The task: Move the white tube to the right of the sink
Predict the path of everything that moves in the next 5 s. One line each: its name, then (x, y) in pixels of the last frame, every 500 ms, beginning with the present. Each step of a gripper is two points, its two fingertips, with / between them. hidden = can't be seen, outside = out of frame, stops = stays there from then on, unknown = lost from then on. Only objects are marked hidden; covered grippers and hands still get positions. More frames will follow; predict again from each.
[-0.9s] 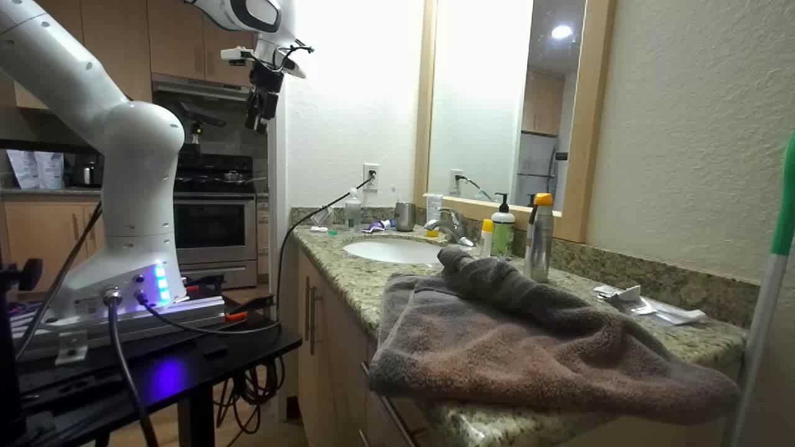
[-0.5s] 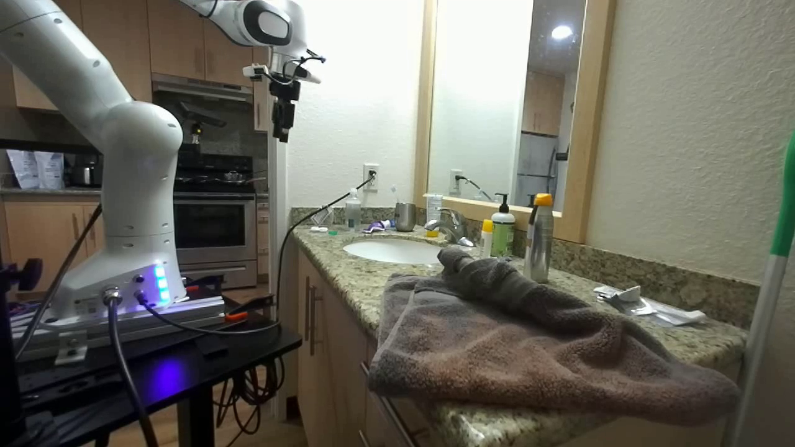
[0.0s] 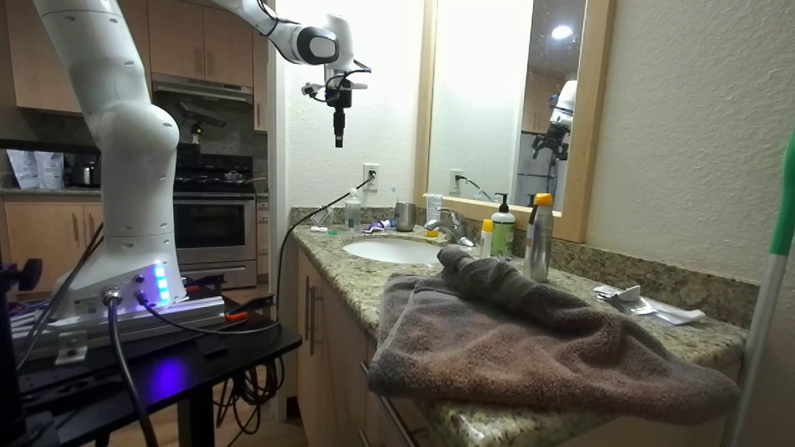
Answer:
black robot gripper: (339, 148)/(338, 145) (352, 141)/(358, 135) (388, 158)/(395, 151) (407, 168)/(414, 161) (412, 174)/(418, 168) (415, 182)/(419, 176) (417, 190)/(421, 184) (428, 196)/(429, 191) (431, 201)/(432, 195) stops

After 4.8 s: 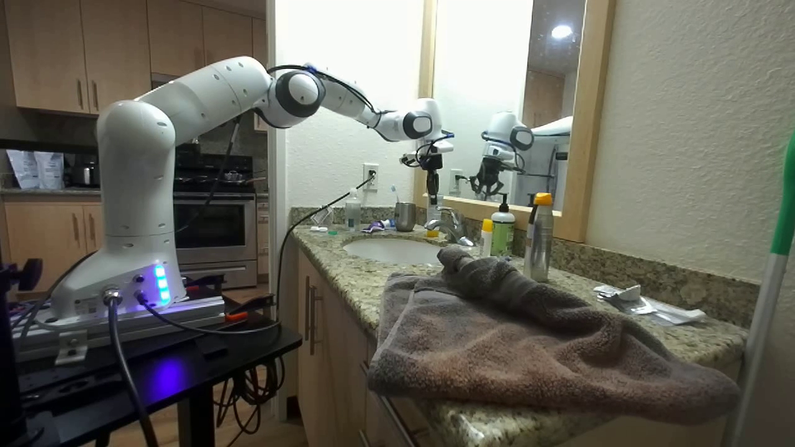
white tube with yellow cap: (432, 215) (431, 215) (441, 179) (451, 158) (444, 166) (441, 174) (452, 189) (469, 210) (486, 231) (487, 237) (488, 242)
black robot gripper: (434, 202)/(432, 199) (434, 201)/(432, 199) (441, 166)/(439, 164) (451, 145)/(448, 143) (444, 151)/(445, 149) (440, 159)/(443, 157) (450, 173)/(454, 172) (466, 192)/(471, 192) (482, 211)/(487, 211) (483, 218)/(490, 218) (483, 225)/(493, 225)

